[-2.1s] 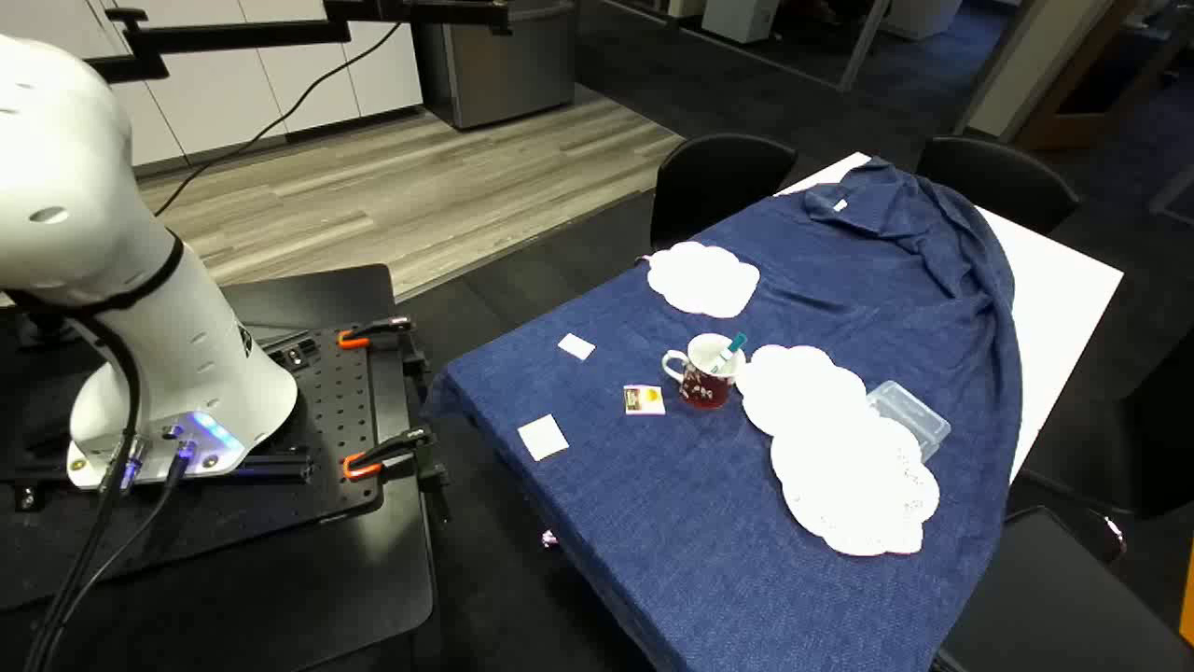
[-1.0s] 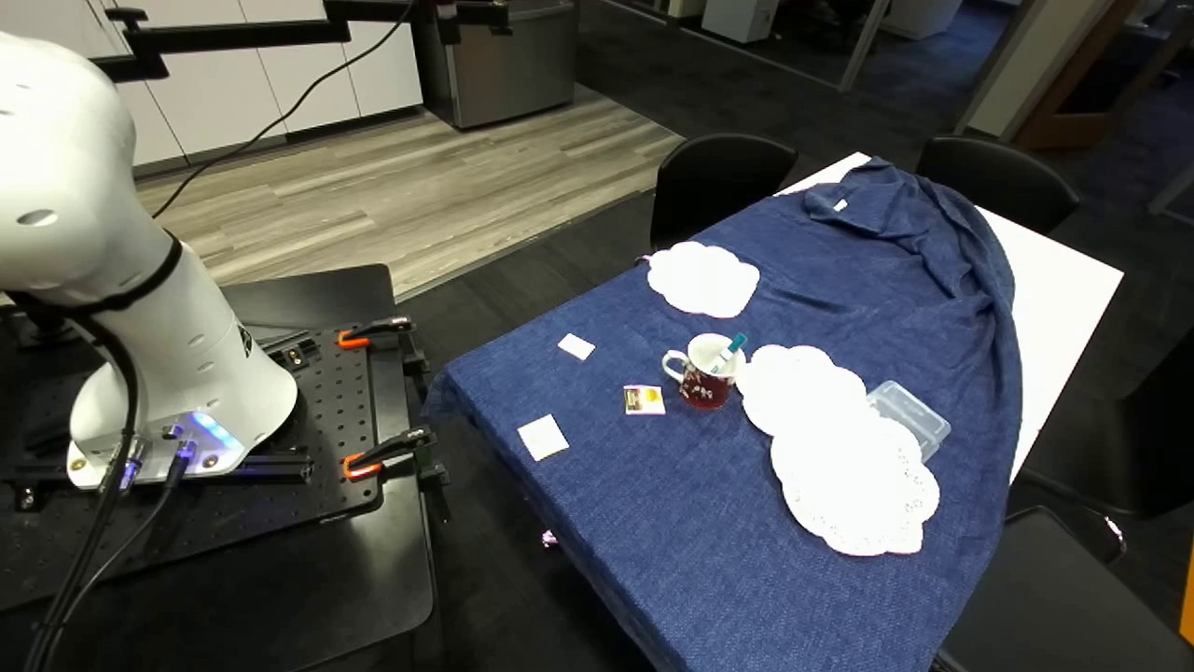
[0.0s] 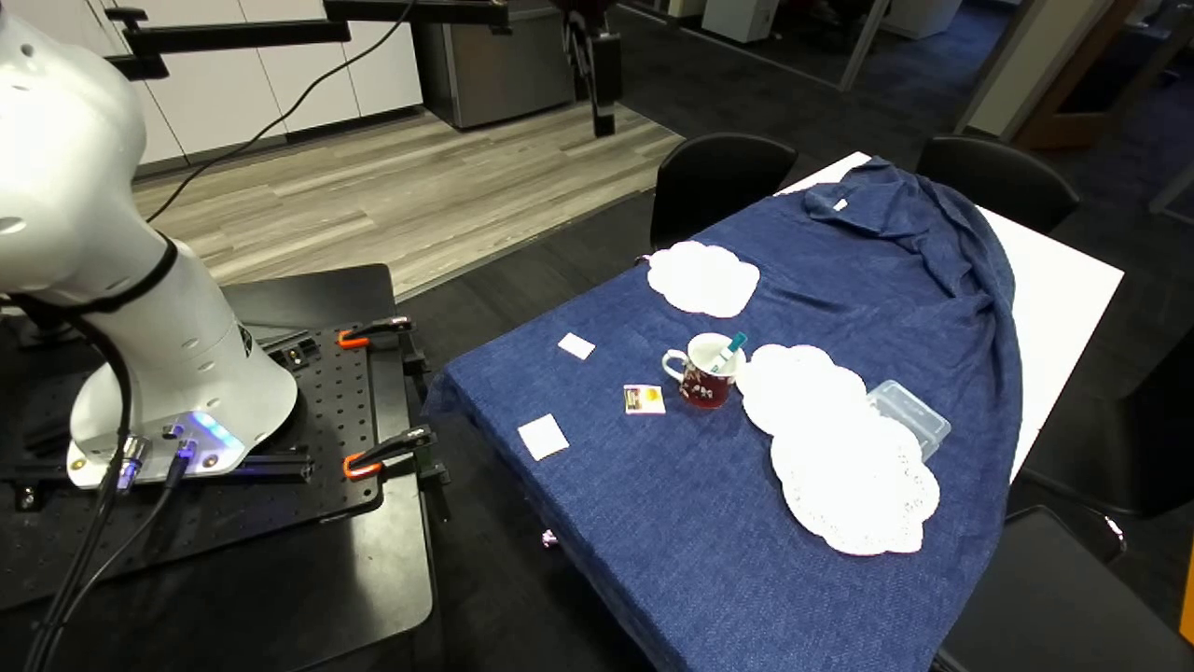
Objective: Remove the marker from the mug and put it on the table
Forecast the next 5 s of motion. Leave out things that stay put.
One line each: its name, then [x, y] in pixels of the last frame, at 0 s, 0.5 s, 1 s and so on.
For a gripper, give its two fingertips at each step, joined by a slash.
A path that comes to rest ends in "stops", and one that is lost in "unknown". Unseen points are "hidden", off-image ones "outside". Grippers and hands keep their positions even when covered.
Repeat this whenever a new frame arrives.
gripper: [608, 133]/[587, 100] [654, 171]/[631, 139] [661, 180]/[638, 147] [675, 206]/[653, 173] [720, 250]/[693, 216] [736, 285]/[702, 251] [734, 316]/[697, 280] [732, 318]/[695, 282] [731, 341]/[693, 304] [720, 359]/[683, 324] [713, 360]/[686, 334]

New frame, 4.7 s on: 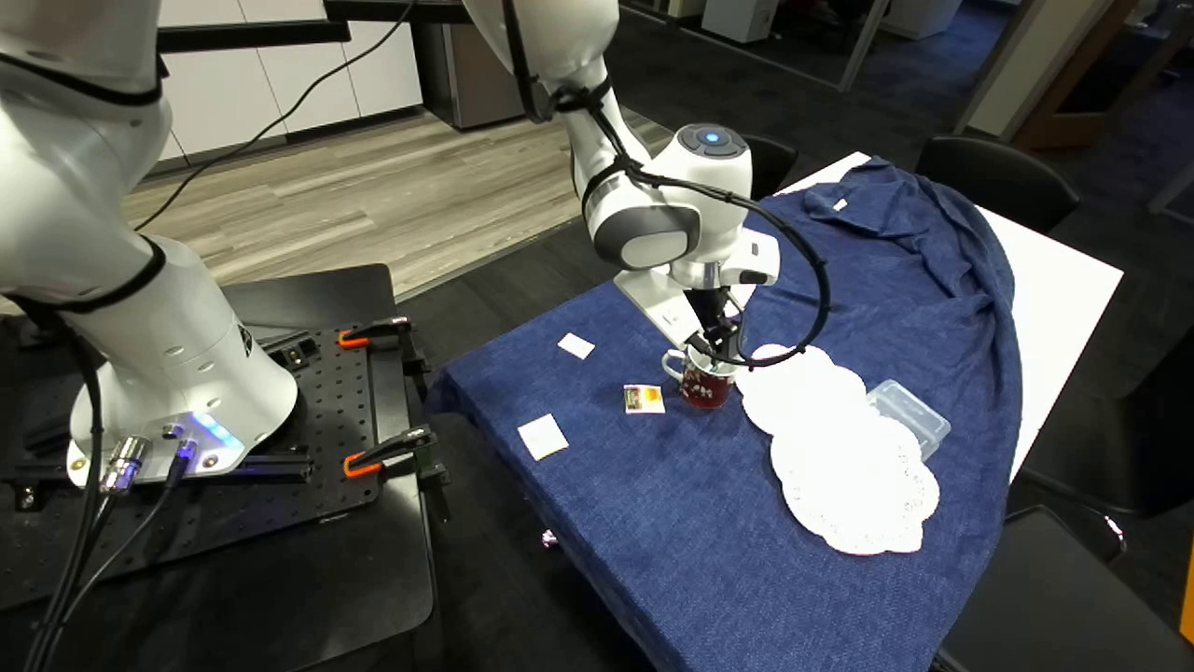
green marker: [724, 358] [724, 358] [724, 358] [724, 358] [724, 358] [724, 358] [725, 358] [726, 357] [730, 339] [736, 301] [724, 268]
gripper: [719, 361]/[682, 327] [715, 358]/[688, 335] [718, 353]/[699, 335] [725, 354]/[708, 337] [730, 360]/[715, 344] [727, 365]/[714, 352] [727, 368]/[718, 358] [727, 366]/[721, 359] [737, 348]/[731, 341] [745, 305]/[738, 299] [733, 262]/[726, 255]

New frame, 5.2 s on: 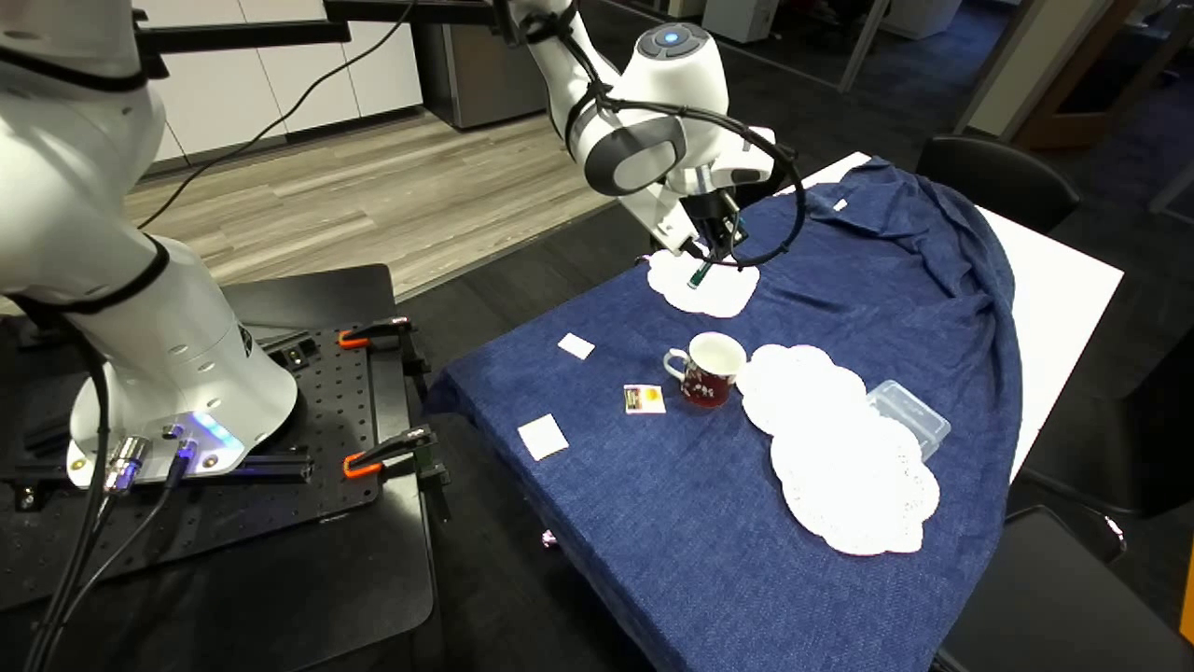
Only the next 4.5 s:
green marker: [716, 258] [720, 259] [724, 261] [693, 261] [679, 276] [661, 299] [645, 320] [645, 325] stops
gripper: [725, 256]/[717, 249] [714, 257]/[707, 251] [733, 265]/[726, 258] [700, 263]/[695, 257] [687, 277]/[682, 272] [670, 298]/[666, 292] [653, 323]/[647, 316] [662, 322]/[642, 302] [684, 284]/[658, 260] [689, 244]/[662, 217]

